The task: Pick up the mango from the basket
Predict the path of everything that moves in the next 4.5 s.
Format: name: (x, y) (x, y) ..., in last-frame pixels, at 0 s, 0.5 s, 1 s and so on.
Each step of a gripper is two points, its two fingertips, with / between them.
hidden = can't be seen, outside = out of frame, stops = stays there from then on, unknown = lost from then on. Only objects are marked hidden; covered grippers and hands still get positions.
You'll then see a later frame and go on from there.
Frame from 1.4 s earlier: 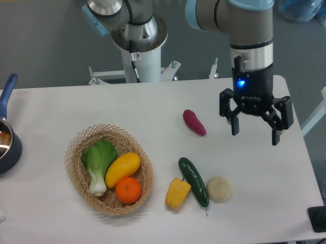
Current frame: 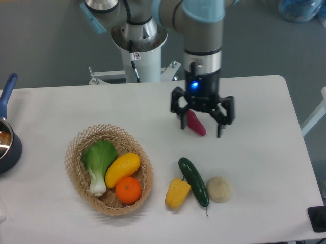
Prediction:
yellow mango: (122, 169) (122, 169) (122, 169) (122, 169) (122, 169) (122, 169) (121, 171) (132, 172) (173, 174) (214, 181)
round orange: (128, 191) (128, 191) (128, 191) (128, 191) (128, 191) (128, 191) (130, 192) (122, 188) (123, 194) (124, 195)
gripper: (220, 132)/(187, 126) (181, 138)/(151, 131) (163, 156)/(141, 141) (154, 167)/(135, 149) (144, 171)/(126, 152) (143, 172)/(125, 153) (138, 168)/(132, 162) (151, 168)/(144, 163) (185, 170)/(176, 165) (232, 180)/(220, 176)

